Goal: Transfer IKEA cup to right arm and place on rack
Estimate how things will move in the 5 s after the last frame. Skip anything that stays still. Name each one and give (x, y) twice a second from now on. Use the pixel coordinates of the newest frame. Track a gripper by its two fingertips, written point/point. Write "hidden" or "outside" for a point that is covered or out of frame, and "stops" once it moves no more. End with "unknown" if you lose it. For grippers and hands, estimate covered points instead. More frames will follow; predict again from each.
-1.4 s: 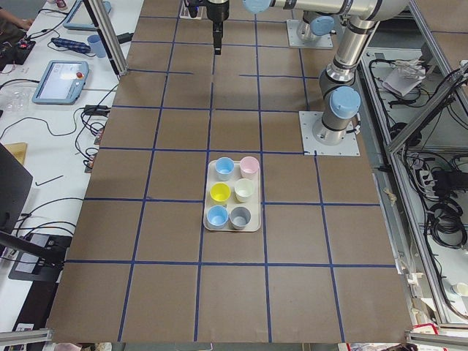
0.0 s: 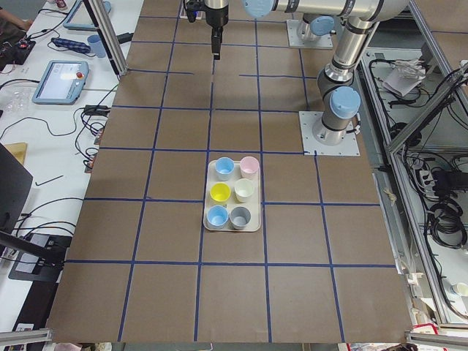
light blue cup: (224, 169) (224, 169) (224, 169) (224, 169) (224, 169) (224, 169) (224, 169) (224, 168) (223, 165) (223, 162) (218, 134)
robot's left gripper: (217, 60)/(219, 45) (218, 92)/(223, 74) (212, 143)/(222, 125) (205, 173)/(218, 156) (207, 183)/(221, 166) (211, 182)/(224, 166) (214, 184)/(227, 169) (217, 181)/(225, 171) (220, 178)/(223, 174) (219, 174)/(220, 174) (212, 153)/(212, 153)

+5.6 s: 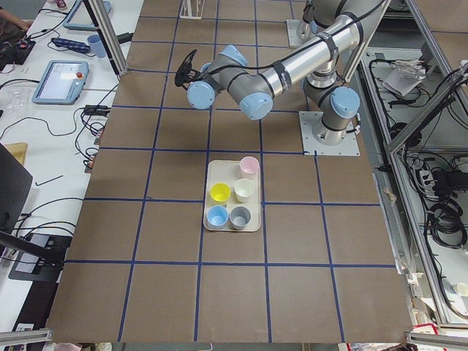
light blue cup: (208, 72) (206, 28) hidden hidden hidden hidden hidden hidden hidden hidden hidden
robot's left gripper: (207, 83)/(207, 82) (204, 37)/(204, 36) (209, 2)/(209, 1) outside outside stops

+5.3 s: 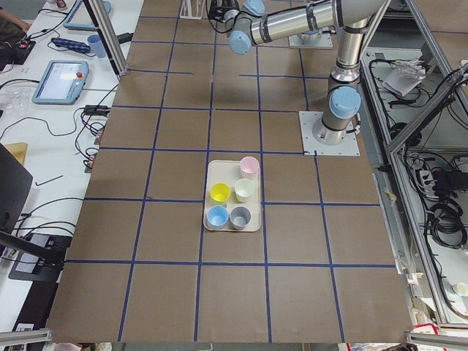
robot's left gripper: outside outside outside outside outside outside (219, 3)/outside (214, 33)/(214, 15) (211, 56)/(210, 37) (210, 73)/(211, 56) (215, 61)/(216, 47)

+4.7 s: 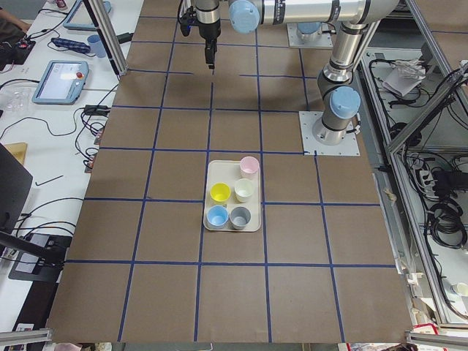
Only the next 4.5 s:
robot's left gripper: (213, 68)/(215, 52) (217, 56)/(218, 42) (219, 54)/(220, 39) (219, 54)/(220, 39) (214, 53)/(215, 38) stops

